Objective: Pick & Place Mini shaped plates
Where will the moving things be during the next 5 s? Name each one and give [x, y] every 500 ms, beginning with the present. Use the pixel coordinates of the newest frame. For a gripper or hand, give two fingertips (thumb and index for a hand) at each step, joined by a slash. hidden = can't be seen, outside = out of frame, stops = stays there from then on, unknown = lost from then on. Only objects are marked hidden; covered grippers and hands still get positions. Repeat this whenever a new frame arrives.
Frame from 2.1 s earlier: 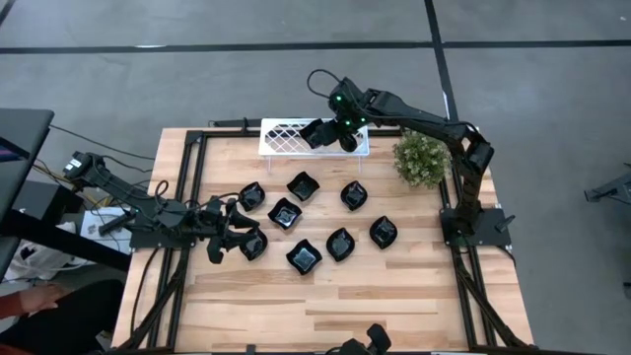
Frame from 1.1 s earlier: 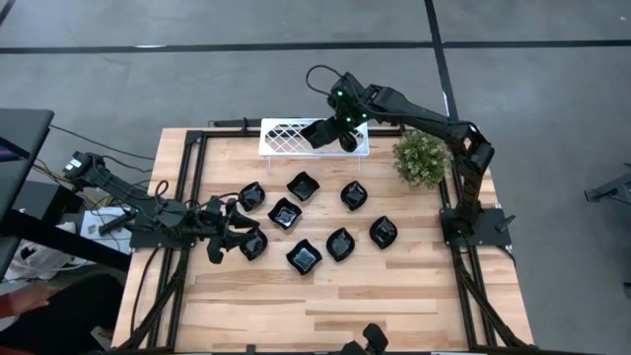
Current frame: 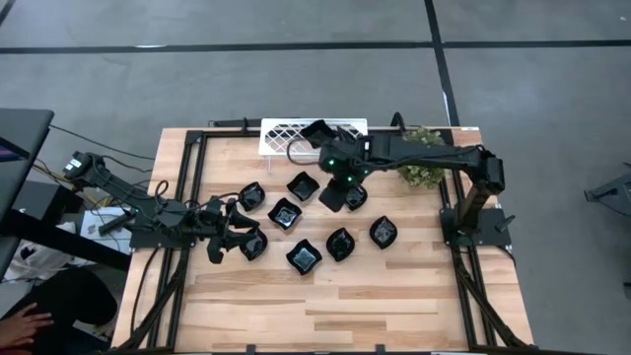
robot's left gripper: [259, 225]/[255, 237] [259, 225]/[256, 237] [259, 225]/[255, 237] [258, 229]/[254, 242] [257, 236]/[252, 249] stops
robot's right gripper: [329, 195]/[330, 193] [327, 218]/[328, 215] [320, 242]/[320, 239] [314, 257]/[314, 252] [309, 258]/[311, 250] [306, 257]/[308, 248] [305, 256]/[307, 247] [306, 255]/[308, 246] [306, 257]/[307, 249] [306, 253]/[307, 249] [307, 249]/[307, 249]

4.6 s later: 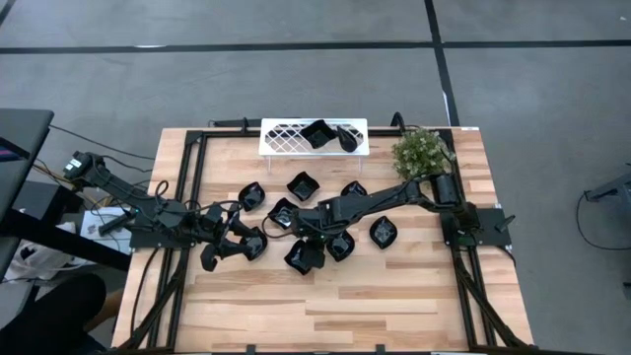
black square mini plate: [302, 256] [302, 250] [304, 225] [307, 172] [311, 143] [314, 172] [315, 228] [298, 256] stops
black square mini plate: [302, 255] [302, 249] [304, 224] [307, 171] [311, 142] [314, 171] [315, 227] [298, 255] stops
human hand: outside outside [12, 328]/[22, 334] [13, 321]/[24, 327] [11, 319]/[23, 324] [10, 317]/[20, 322] [10, 312]/[16, 319] stops
robot's right gripper: [306, 252]/[307, 250] [307, 247]/[308, 247] [308, 219]/[308, 219] [314, 159]/[314, 159] [321, 137]/[321, 137] [320, 151]/[320, 151] [324, 219]/[324, 219] [304, 250]/[304, 250] stops

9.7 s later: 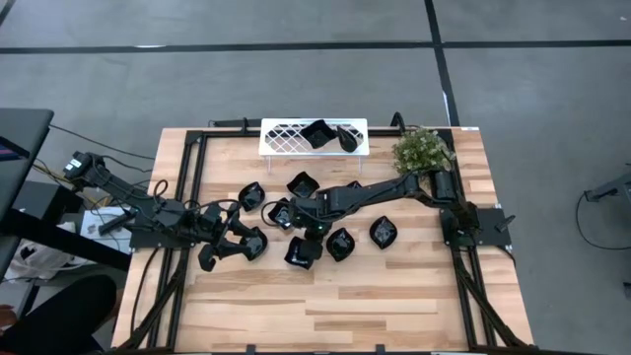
black square mini plate: [300, 253] [299, 253] [299, 253] [302, 250] [311, 241] stops
black square mini plate: [300, 252] [299, 252] [299, 251] [301, 245] [306, 231] [310, 222] [314, 215] stops
robot's right gripper: [306, 244]/[306, 244] [306, 244]/[306, 244] [305, 242]/[305, 242] [305, 243]/[305, 243] [299, 235]/[299, 235] [304, 240]/[304, 240] [313, 252]/[313, 248] [313, 259]/[312, 249] [312, 258]/[310, 248] [320, 249]/[320, 240] [331, 238]/[332, 231]

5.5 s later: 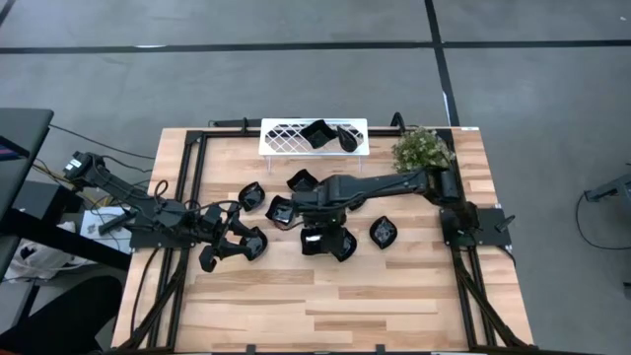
black square mini plate: [314, 241] [314, 241] [314, 241] [314, 241] [314, 241] [316, 244] [319, 247] [320, 245] [319, 242] [319, 226] [319, 190]
robot's right gripper: [330, 234]/[331, 226] [325, 234]/[327, 227] [324, 239]/[326, 232] [321, 237]/[324, 231] [322, 237]/[325, 231] [320, 239]/[324, 233] [319, 239]/[323, 234] [321, 237]/[322, 235] [321, 235]/[321, 234] [320, 218]/[320, 218] [315, 175]/[315, 174]

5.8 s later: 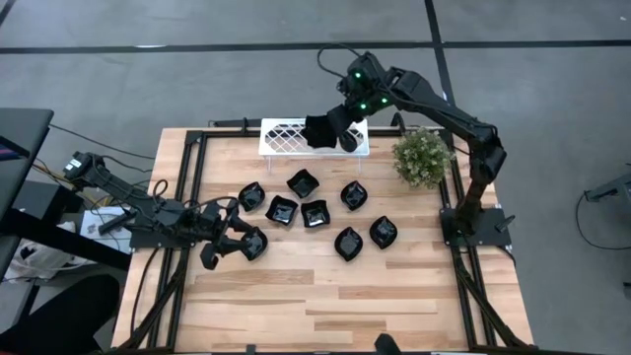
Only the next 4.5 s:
robot's left gripper: [257, 232]/[251, 245] [257, 228]/[253, 242] [259, 220]/[255, 233] [260, 215]/[257, 228] stops
robot's right gripper: [330, 121]/[330, 121] [330, 116]/[330, 116] [334, 121]/[334, 121] [326, 114]/[326, 114] [322, 115]/[322, 115] [323, 118]/[323, 118] [320, 120]/[321, 116] [328, 122]/[330, 116] [336, 152]/[337, 147] [334, 153]/[334, 147]

